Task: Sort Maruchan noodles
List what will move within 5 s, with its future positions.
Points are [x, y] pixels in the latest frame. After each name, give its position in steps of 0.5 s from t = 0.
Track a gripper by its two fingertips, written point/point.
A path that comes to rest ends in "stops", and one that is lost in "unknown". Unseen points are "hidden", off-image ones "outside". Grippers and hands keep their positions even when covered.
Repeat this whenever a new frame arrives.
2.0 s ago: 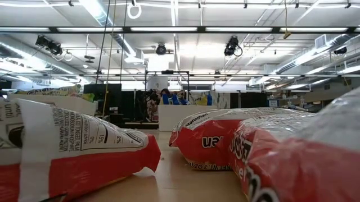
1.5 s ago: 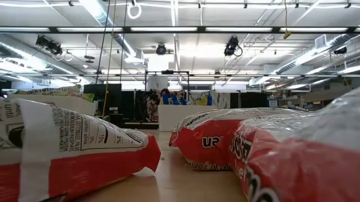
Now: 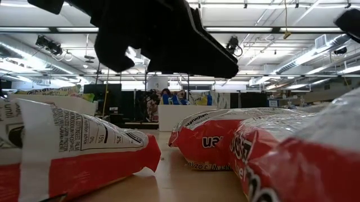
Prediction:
yellow-green shrimp ramen packet: [329, 123] [283, 77] [247, 44] [177, 35] [77, 35] [59, 64] [43, 87] [40, 90] [37, 92] [35, 95] [36, 98]
white bin of yellow-green packets: [48, 114] [48, 114] [48, 114] [48, 114] [48, 114] [44, 114] [40, 113] stops
robot's left gripper: [232, 63]/[234, 72] [249, 45]/[250, 61] [245, 49]/[248, 63] [180, 54]/[174, 58] [78, 48]/[72, 49] [50, 89]/[43, 92] [38, 102]/[31, 100] [34, 113]/[27, 115] [34, 91]/[26, 88] [39, 77]/[37, 75] [30, 87]/[29, 87]
robot's right gripper: [340, 125]/[336, 121] [280, 53]/[279, 53] outside outside outside/[320, 37] outside/[318, 52] [301, 25]/[267, 41] [288, 16]/[256, 30] [271, 6]/[241, 23] [309, 13]/[267, 33] [281, 10]/[245, 27]

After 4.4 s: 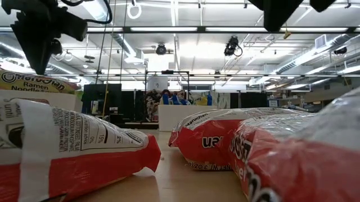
red ramen packet: [236, 139] [236, 139] [234, 139] [225, 138] [216, 137] [211, 115] [210, 63] [209, 11] hidden hidden hidden
robot's left gripper: [41, 75]/[37, 71] [28, 97]/[28, 97] [69, 17]/[68, 15] outside [99, 1]/outside outside outside outside outside outside outside
robot's right gripper: [314, 10]/[269, 32] [289, 11]/[252, 29] [301, 35]/[258, 42] outside/[327, 76] [339, 141]/[289, 106] [259, 140]/[239, 122] [207, 29]/[207, 29] outside outside outside outside

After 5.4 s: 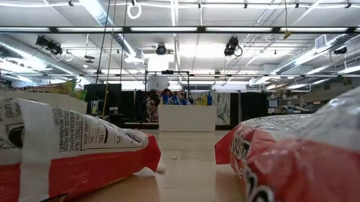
robot's right gripper: outside outside [272, 14]/[258, 20] outside outside outside outside outside outside outside outside

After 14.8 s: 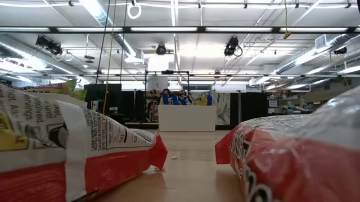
red ramen packet: [71, 148] [71, 148] [84, 143] [111, 132] [115, 128] [115, 128] [115, 129] [117, 130] [120, 129] [121, 127] hidden
robot's left gripper: outside outside [51, 140]/outside [140, 149]/[139, 150] [169, 24]/[169, 24] outside [157, 48]/[156, 39] [137, 110]/[129, 124] [135, 129]/[134, 138] [143, 68]/[143, 68] outside
robot's right gripper: outside outside/[342, 68] outside/[330, 73] outside/[337, 74] outside/[335, 35] outside/[303, 39] [341, 43]/[290, 49] [334, 59]/[287, 59] [351, 57]/[294, 59] outside/[306, 50] [277, 52]/[258, 57]

